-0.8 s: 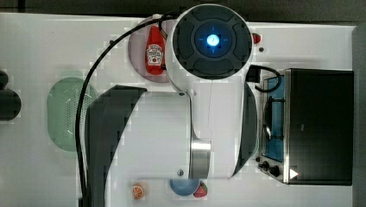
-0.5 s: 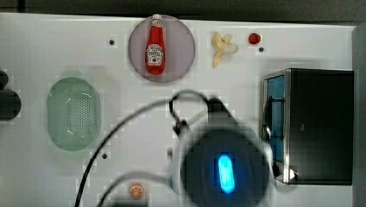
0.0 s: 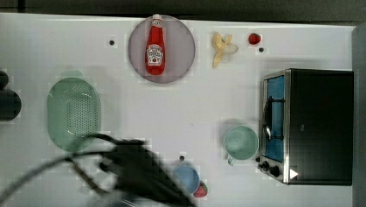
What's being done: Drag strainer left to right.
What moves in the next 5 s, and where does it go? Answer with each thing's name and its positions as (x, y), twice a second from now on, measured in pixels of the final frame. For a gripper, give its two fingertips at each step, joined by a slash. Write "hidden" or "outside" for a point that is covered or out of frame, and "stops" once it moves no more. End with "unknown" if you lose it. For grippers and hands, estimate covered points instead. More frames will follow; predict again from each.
green oval strainer: (74, 113) (74, 113) (74, 113) (74, 113) (78, 112) (82, 111) (92, 109) (117, 104) (139, 104) (159, 106) (180, 106)
gripper: (169, 187)/(136, 150) (97, 155)/(68, 131) (74, 158)/(59, 133) (79, 150)/(75, 125) (97, 152)/(95, 128) (103, 145)/(103, 122) (109, 142)/(109, 118) (136, 140)/(139, 118) (155, 137)/(157, 114) (177, 136)/(178, 113) (199, 139)/(200, 117)

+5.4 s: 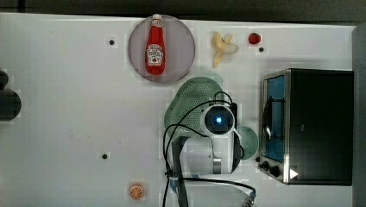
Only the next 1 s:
gripper: (211, 137)/(212, 115) (207, 146)/(201, 122) (207, 141)/(193, 110)

